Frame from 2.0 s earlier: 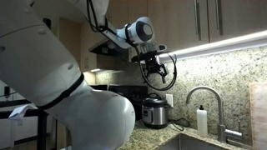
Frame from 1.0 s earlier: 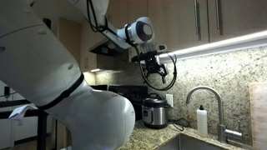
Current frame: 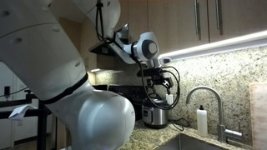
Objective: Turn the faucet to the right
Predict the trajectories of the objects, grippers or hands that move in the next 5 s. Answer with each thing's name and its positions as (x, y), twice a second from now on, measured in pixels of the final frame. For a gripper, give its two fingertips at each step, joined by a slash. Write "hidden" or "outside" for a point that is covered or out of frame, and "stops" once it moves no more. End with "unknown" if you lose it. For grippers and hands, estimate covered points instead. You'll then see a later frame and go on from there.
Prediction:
gripper: (169, 95)/(156, 94) (177, 97)/(165, 95) (181, 98)/(169, 97) (186, 91)/(175, 88) (188, 93)/(179, 90) (188, 102)/(181, 98) (191, 99)/(184, 95) (195, 98)/(188, 94) (201, 94)/(195, 89) (207, 93)/(201, 89) (205, 96)/(198, 91)

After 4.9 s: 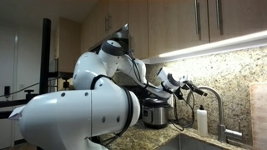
curved steel faucet spout: (209, 100) (210, 100) (212, 101) (214, 101) (215, 102) stops
gripper: (206, 95)/(199, 90) (205, 98)/(199, 92) (209, 99)/(203, 92) (211, 99)/(205, 92) (212, 98)/(206, 91) (217, 96)/(211, 88) (222, 97)/(216, 88) (208, 92)/(202, 84) (200, 86)/(194, 80) (204, 92)/(197, 86) (207, 94)/(200, 89)

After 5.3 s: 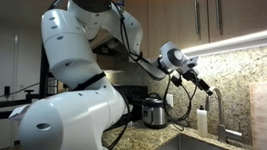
curved steel faucet spout: (216, 102) (216, 102) (216, 102) (217, 102) (219, 103) (225, 103) (230, 102) stops
gripper: (211, 95)/(203, 90) (214, 99)/(206, 94) (214, 100)/(206, 95) (217, 101)/(209, 97) (225, 100)/(216, 96) (236, 99)/(226, 95) (251, 97)/(241, 92) (257, 97)/(247, 93) (247, 89)/(239, 84) (240, 90)/(233, 84) (226, 93)/(220, 88)

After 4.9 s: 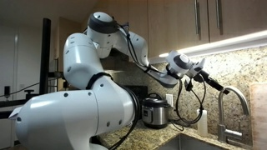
gripper: (228, 93)/(221, 88) (229, 93)/(223, 88) (236, 96)/(229, 91) (242, 97)/(234, 91) (245, 98)/(237, 92) (249, 97)/(241, 91) (250, 97)/(242, 90) (255, 97)/(246, 91) (254, 97)/(246, 90) (246, 94)/(238, 87) (228, 97)/(222, 91)

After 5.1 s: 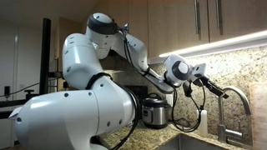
curved steel faucet spout: (232, 102) (232, 102) (232, 102) (232, 102) (232, 102) (234, 102) (235, 102) (236, 102) (237, 102) stops
gripper: (227, 97)/(221, 91) (229, 94)/(227, 91) (237, 92)/(237, 92) (239, 93)/(239, 93) (241, 95)/(241, 94) (244, 95)/(244, 95) (246, 95)/(246, 95) (248, 94)/(248, 94) (250, 94)/(250, 94) stops

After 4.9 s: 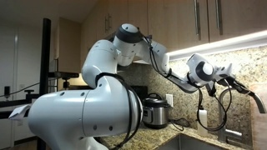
gripper: (252, 95)/(252, 95) (245, 94)/(245, 94) (232, 98)/(232, 98) (215, 103)/(215, 103) (200, 101)/(200, 101) (191, 99)/(191, 99) (186, 96)/(186, 96) (180, 100)/(180, 100) (172, 100)/(172, 100) (170, 96)/(170, 96) (176, 104)/(172, 103)

